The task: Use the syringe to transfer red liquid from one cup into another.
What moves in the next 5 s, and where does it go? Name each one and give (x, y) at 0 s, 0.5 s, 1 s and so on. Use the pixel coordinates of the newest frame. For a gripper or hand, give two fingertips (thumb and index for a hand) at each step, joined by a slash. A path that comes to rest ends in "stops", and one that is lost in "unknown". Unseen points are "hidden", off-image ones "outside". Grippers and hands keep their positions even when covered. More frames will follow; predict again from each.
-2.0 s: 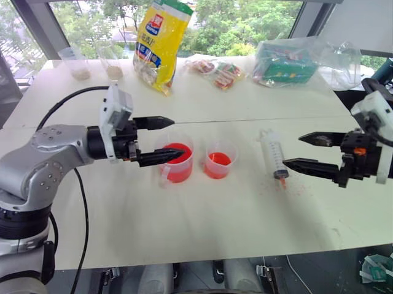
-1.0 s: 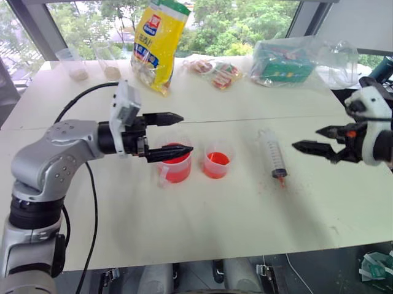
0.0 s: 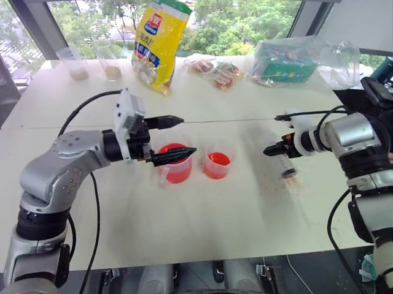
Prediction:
clear plastic syringe: (279, 156) (246, 139) (206, 117) (172, 119) (173, 126) (174, 134) (175, 130) (176, 125) (177, 121) (172, 125) (167, 130)
left gripper: (184, 120)/(197, 149) (171, 102)/(185, 130) (154, 79)/(170, 106) (141, 67)/(157, 93) (152, 73)/(166, 99) (162, 80)/(176, 105) (170, 84)/(179, 98) (175, 83)/(180, 92) (179, 81)/(181, 85) (168, 76)/(175, 90) (155, 72)/(168, 96)
right gripper: (263, 152)/(271, 151) (231, 137)/(242, 132) (192, 118)/(206, 109) (159, 121)/(175, 108) (160, 128)/(175, 116) (161, 136)/(176, 123) (163, 133)/(178, 121) (165, 131)/(179, 118) (166, 129)/(180, 117) (162, 134)/(176, 121) (157, 139)/(171, 125)
human hand on the left: outside outside outside (386, 151)/(381, 155) (385, 150)/(380, 154) (384, 149)/(379, 154) (384, 149)/(379, 154) (384, 149)/(379, 154) (384, 149)/(379, 154) (382, 148)/(377, 152) (379, 147)/(375, 151)
human hand on the right: (389, 154)/(390, 161) (387, 156)/(389, 163) (386, 159)/(390, 166) (385, 160)/(390, 167) (383, 159)/(387, 164) (381, 157)/(384, 162) (381, 157)/(385, 162) (381, 157)/(385, 162) (381, 157)/(385, 162) (380, 155)/(385, 162) (379, 154)/(386, 163)

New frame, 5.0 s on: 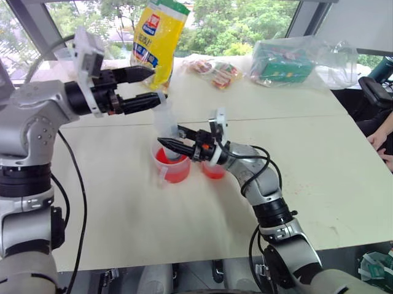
clear plastic syringe: (167, 130) (197, 81) (243, 91) (234, 116) (230, 118) (230, 118) (229, 118) (228, 120) (227, 121) (225, 122) (224, 123)
left gripper: (155, 72)/(168, 96) (155, 88)/(165, 112) (179, 73)/(187, 99) (212, 56)/(218, 84) (230, 59)/(234, 87) (234, 75)/(239, 103) (236, 79)/(240, 104) (236, 80)/(241, 100) (237, 81)/(241, 96) (235, 84)/(239, 98) (233, 88)/(237, 102)
right gripper: (157, 139)/(171, 125) (181, 89)/(201, 80) (225, 94)/(246, 88) (220, 118)/(239, 112) (217, 120)/(235, 114) (216, 120)/(233, 114) (215, 121)/(233, 113) (214, 123)/(232, 115) (214, 125)/(231, 116) stops
human hand on the left: (379, 147)/(375, 151) (382, 148)/(378, 152) (386, 151)/(381, 154) (386, 151)/(382, 154) (387, 151)/(382, 154) (386, 151)/(382, 154) (385, 151)/(381, 154) (385, 151)/(381, 154) (385, 151)/(380, 154) (382, 148)/(378, 151) (381, 147)/(378, 151)

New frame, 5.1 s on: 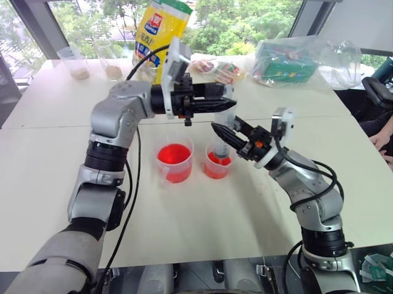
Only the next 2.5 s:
clear plastic syringe: (224, 124) (223, 121) (227, 110) (245, 105) (278, 141) (268, 162)
left gripper: (233, 89)/(237, 102) (234, 87)/(240, 105) (222, 80)/(230, 106) (192, 79)/(200, 105) (188, 102)/(196, 129) (192, 111)/(200, 138)
right gripper: (211, 123)/(228, 114) (210, 121)/(228, 112) (213, 110)/(233, 101) (231, 101)/(248, 95) (265, 134)/(270, 134) (252, 153)/(257, 154)
human hand on the right: (383, 156)/(389, 164) (381, 154)/(386, 161) (379, 152)/(384, 158) (381, 153)/(384, 158) outside outside

